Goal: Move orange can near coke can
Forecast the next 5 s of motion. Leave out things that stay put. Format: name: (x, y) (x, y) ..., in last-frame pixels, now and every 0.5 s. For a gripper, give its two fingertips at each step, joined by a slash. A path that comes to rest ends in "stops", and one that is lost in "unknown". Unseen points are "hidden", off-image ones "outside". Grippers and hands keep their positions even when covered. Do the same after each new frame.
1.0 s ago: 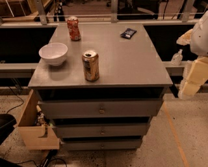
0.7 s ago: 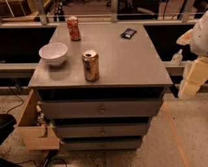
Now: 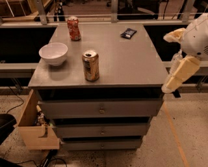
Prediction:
robot gripper: (165, 90)/(164, 38) (142, 79)/(147, 31) (131, 72)/(137, 25) (128, 74)/(135, 27) (115, 77)/(123, 38) (106, 78)/(114, 43) (98, 79)/(106, 46) (89, 76)/(95, 48) (80, 69)/(86, 53) (79, 68)/(85, 53) (79, 64)/(85, 50)

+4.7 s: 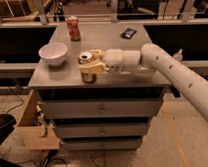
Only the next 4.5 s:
orange can: (87, 67) (88, 61) (88, 51) (89, 39) (90, 28) (99, 18) (100, 20) (98, 25) (95, 29) (93, 31)
robot gripper: (79, 68)/(85, 53) (79, 62)/(85, 48) (80, 51)/(85, 39) (80, 38)/(86, 28) (81, 25)/(87, 18) (91, 14)/(98, 8) (92, 16)/(99, 10) (90, 21)/(97, 15) (87, 25)/(94, 19) (85, 28)/(91, 22)

